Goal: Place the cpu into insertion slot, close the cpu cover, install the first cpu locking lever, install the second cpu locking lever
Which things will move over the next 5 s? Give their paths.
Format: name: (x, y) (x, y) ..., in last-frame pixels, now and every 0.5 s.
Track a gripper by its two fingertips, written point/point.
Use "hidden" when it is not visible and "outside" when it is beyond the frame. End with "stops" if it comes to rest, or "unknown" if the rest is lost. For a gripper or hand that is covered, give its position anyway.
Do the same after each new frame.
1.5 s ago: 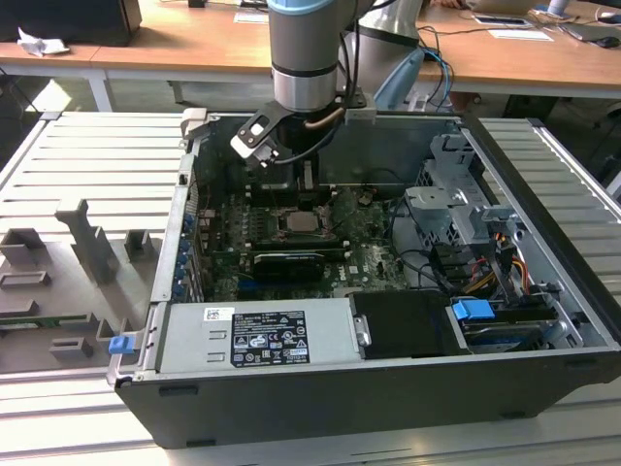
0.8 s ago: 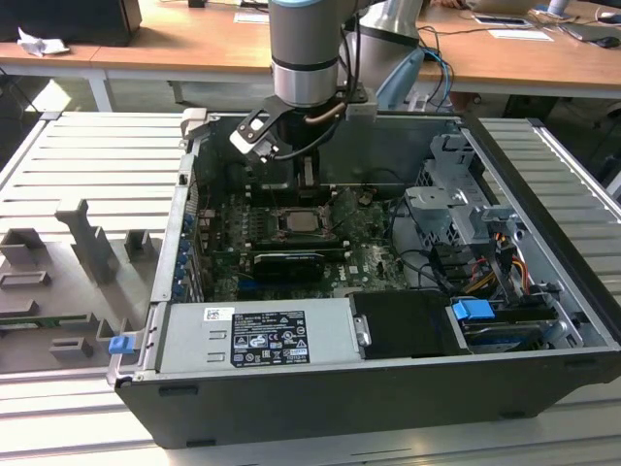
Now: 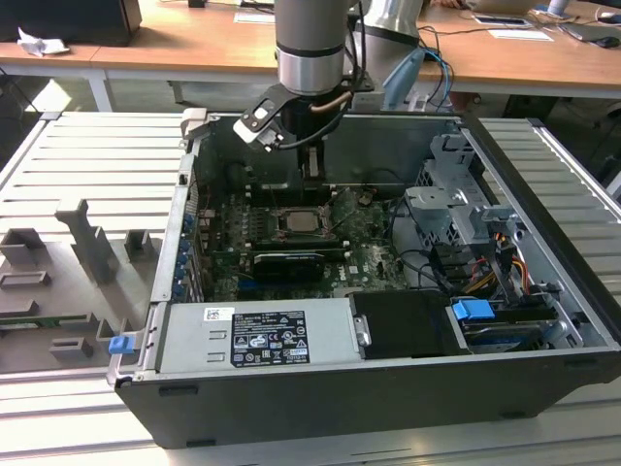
gripper: (310, 199)/(310, 199) (317, 199)/(317, 199) (327, 194)/(327, 194) (335, 191)/(335, 191) (341, 190)/(341, 189) (347, 189)/(347, 189) (360, 190)/(360, 189) (362, 192)/(362, 192) (365, 193)/(365, 193) (365, 198)/(365, 198) (364, 201)/(364, 201)

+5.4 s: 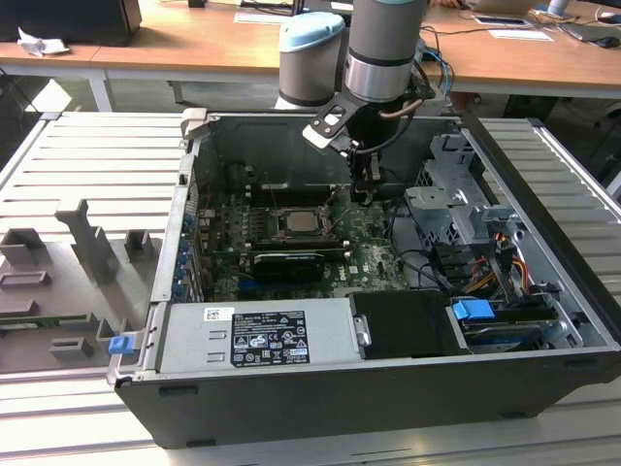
metal CPU socket cover: (337, 208) (328, 211) (318, 215) (309, 218) (304, 221) stops
gripper: (356, 201)/(356, 201) (342, 202)/(342, 202) (332, 203)/(332, 202) (324, 204)/(324, 204) (318, 210)/(318, 210) (316, 214)/(316, 214) (311, 216)/(311, 216) (296, 219)/(296, 218) stops

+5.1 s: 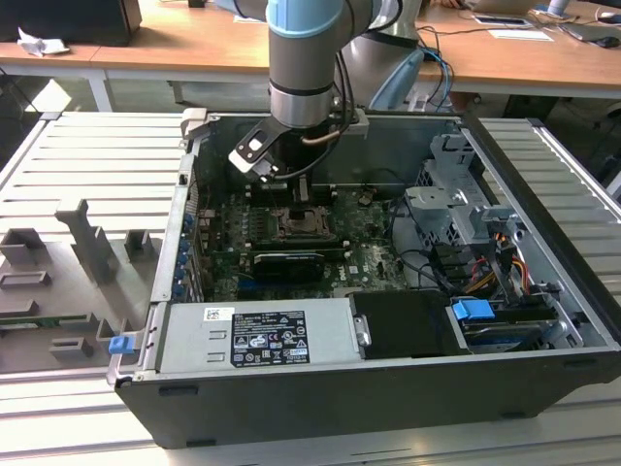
gripper: (297, 219)/(297, 219) (303, 219)/(303, 219) (306, 219)/(306, 219) (306, 219)/(306, 218) (306, 218)/(306, 217) (307, 217)/(306, 217) (307, 215)/(307, 215) (307, 214)/(307, 214) (307, 212)/(307, 211) (307, 209)/(307, 209) (308, 202)/(308, 202)

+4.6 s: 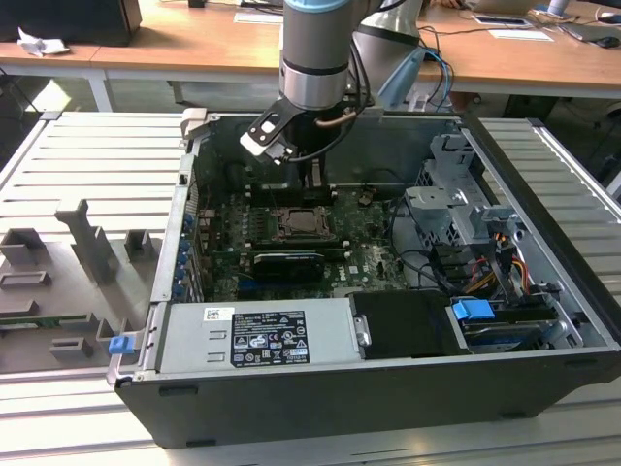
gripper: (307, 208)/(307, 208) (308, 200)/(308, 200) (309, 193)/(309, 193) stops

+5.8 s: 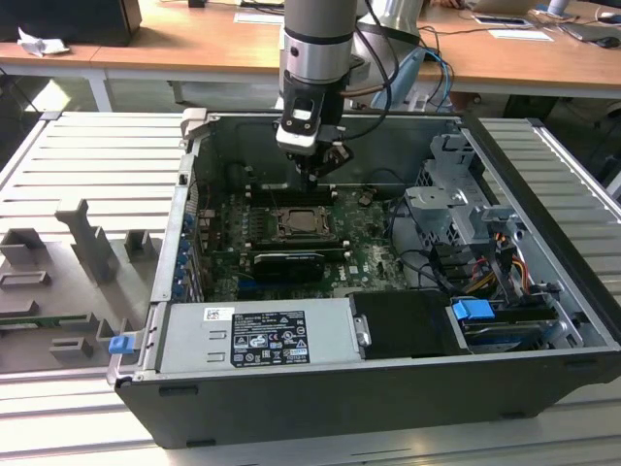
gripper: (308, 191)/(308, 190) (308, 191)/(307, 190) (307, 190)/(307, 190) (307, 190)/(307, 190) (307, 190)/(307, 190) (307, 190)/(306, 190) (306, 190)/(306, 190) (306, 190)/(306, 190) (306, 190)/(306, 190) (300, 190)/(300, 190) (294, 190)/(294, 190)

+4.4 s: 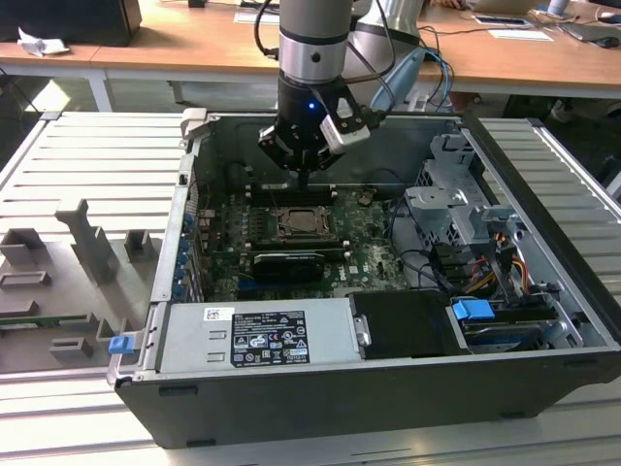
thin metal CPU locking lever: (274, 198) (274, 198) (274, 198) (274, 198) (274, 198) (274, 198) (274, 198) (274, 198) (278, 198) (284, 198) (289, 199)
gripper: (302, 190)/(302, 190) (296, 190)/(295, 190) (287, 191)/(287, 191) (276, 191)/(276, 191) (266, 192)/(266, 192) (259, 190)/(259, 190) (257, 188)/(257, 188) (257, 185)/(257, 185) (263, 185)/(263, 185) (272, 185)/(271, 185) (286, 186)/(286, 186)

